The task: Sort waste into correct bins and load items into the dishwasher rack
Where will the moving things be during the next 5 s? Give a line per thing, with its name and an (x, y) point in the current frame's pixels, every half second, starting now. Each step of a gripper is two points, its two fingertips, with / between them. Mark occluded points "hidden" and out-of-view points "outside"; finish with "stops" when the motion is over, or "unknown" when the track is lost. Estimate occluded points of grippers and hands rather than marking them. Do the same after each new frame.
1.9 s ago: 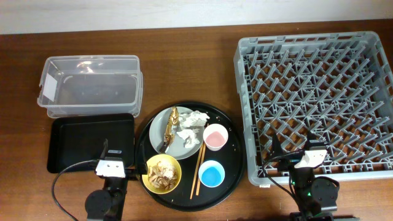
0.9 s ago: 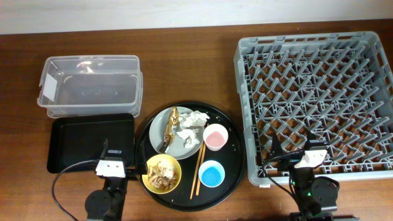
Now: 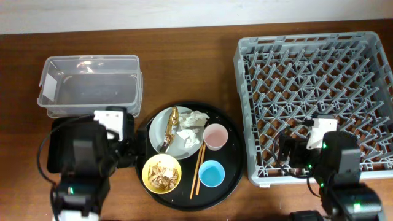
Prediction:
gold wrapper: (170, 129) (170, 129) (170, 130) (121, 96) (116, 90) (117, 91) (117, 91) (117, 91) (117, 91) hidden hidden
small crumpled white tissue: (189, 137) (189, 137) (189, 137) (189, 137) (189, 137) (162, 125) (129, 109) (103, 97) (103, 97) hidden hidden
large crumpled white tissue: (192, 119) (192, 119) (192, 119) (192, 119) (192, 119) (192, 119) (192, 119) (191, 119) (191, 120) (154, 87) hidden
robot's left gripper: (113, 127)/(146, 129) (142, 110)/(170, 114) (171, 131)/(171, 131) (117, 75)/(117, 75) (137, 87)/(152, 84) (186, 130)/(197, 132) (166, 107)/(166, 107) (120, 78)/(134, 75) (187, 116)/(199, 118) (153, 90)/(153, 90) (104, 105)/(126, 99)

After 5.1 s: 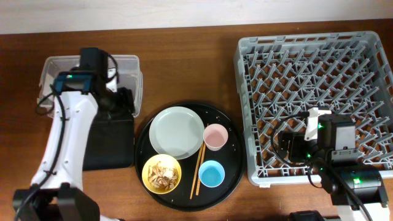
yellow bowl: (161, 174) (161, 174) (161, 175) (136, 145) (122, 134) (108, 127) (100, 124) (125, 115) (160, 113) (184, 123) (187, 120)
beige food scraps: (162, 176) (162, 176) (162, 177) (137, 148) (115, 142) (107, 146) (105, 149) stops
blue cup: (211, 174) (211, 174) (211, 174) (207, 177) (206, 177) (206, 177) (206, 177) (206, 177) (206, 177) (206, 177) (202, 166)
robot's left gripper: (111, 113)/(133, 108) (168, 161)/(188, 164) (182, 177)/(183, 177) (169, 145)/(169, 145) (127, 127)/(127, 127) (100, 117)/(100, 117) (95, 117)/(95, 117) (102, 116)/(102, 116) (186, 114)/(186, 114) (192, 130)/(200, 134) (187, 156)/(202, 164)

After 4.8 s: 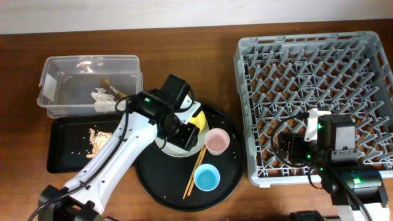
blue cup: (206, 177) (195, 143) (194, 112) (222, 108) (233, 113) (261, 113) (309, 121) (299, 129) stops
pink cup: (217, 141) (217, 141) (217, 141) (217, 141) (217, 141) (217, 141) (217, 141) (217, 141) (214, 142) (178, 93) (188, 99)
robot's left gripper: (181, 136)/(197, 143) (198, 179)/(198, 179) (180, 98)/(180, 98) (219, 114)/(219, 114) (215, 114)/(220, 114) (111, 110)/(131, 103) (103, 112)/(122, 105) (128, 107)/(149, 104) (206, 139)/(213, 142) (173, 94)/(173, 94) (183, 96)/(183, 96)
robot's right gripper: (280, 137)/(313, 138) (280, 137)/(313, 139) (246, 129)/(269, 119) (232, 126)/(231, 108) (232, 121)/(232, 111) (276, 99)/(294, 96) (304, 118)/(323, 122) (295, 115)/(324, 123) (297, 110)/(327, 118) (281, 103)/(306, 106) (204, 114)/(202, 100)

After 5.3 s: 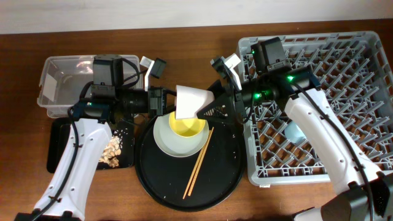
yellow bowl: (187, 120) (187, 120) (187, 120) (187, 120) (187, 120) (187, 120) (187, 120) (189, 122) (199, 109) (233, 86) (281, 70)
pink cup: (194, 103) (194, 102) (231, 93) (282, 87) (310, 91) (295, 98) stops
wooden chopstick: (201, 161) (201, 161) (201, 161) (201, 161) (201, 161) (201, 161) (201, 161) (201, 161) (205, 164) stops
robot's left gripper: (191, 101)/(191, 101) (191, 101)/(191, 101) (166, 106)/(175, 105) (116, 111)/(130, 107) (116, 112)/(130, 107) (115, 112)/(131, 107) (97, 131)/(117, 125) stops
robot's right gripper: (199, 116)/(196, 103) (198, 112)/(195, 99) (209, 114)/(217, 106) (304, 86)/(321, 89) (304, 89)/(320, 92) (288, 88)/(316, 93) (238, 87)/(263, 83) (198, 126)/(212, 123) (211, 123)/(211, 123) (271, 52)/(271, 52) (334, 47)/(334, 47)

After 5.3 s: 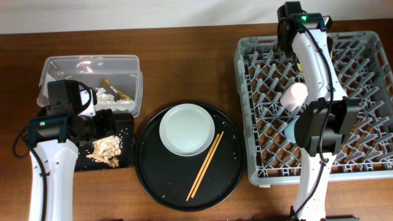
yellow bowl: (313, 59) (314, 56) (315, 57) (301, 63) (288, 69) (286, 72) hidden (286, 72) stops
wooden chopstick: (208, 165) (208, 165) (208, 165) (208, 165) (208, 165) (208, 165) (208, 165) (208, 165) (220, 171) (222, 170) (234, 155)
pale grey plate: (187, 130) (187, 130) (187, 130) (187, 130) (187, 130) (187, 130) (187, 130) (187, 130) (187, 130) (181, 138) (181, 138)
robot's right gripper: (329, 58)/(329, 58) (324, 57)/(324, 57) (327, 63)/(327, 63) (296, 72)/(298, 72) (285, 68)/(311, 71) (266, 85)/(300, 90) (209, 147)/(241, 146) (208, 163)/(236, 165) (213, 162)/(238, 166) (224, 163)/(224, 163) (248, 112)/(248, 112)

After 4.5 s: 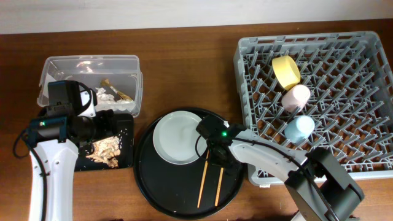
wooden chopstick: (205, 172) (205, 172) (205, 172) (205, 172) (214, 173) (224, 147) (237, 137) (250, 128) (261, 120) stops
wooden chopstick: (222, 170) (234, 155) (246, 140) (259, 125) stops
robot's right gripper: (224, 163)/(224, 163) (248, 112)/(248, 112) (255, 119)/(270, 117) (215, 142)/(233, 139) (208, 167)/(219, 165) (224, 136)/(225, 135) (263, 115)/(266, 115) (253, 104)/(265, 103) (256, 135)/(267, 134) stops

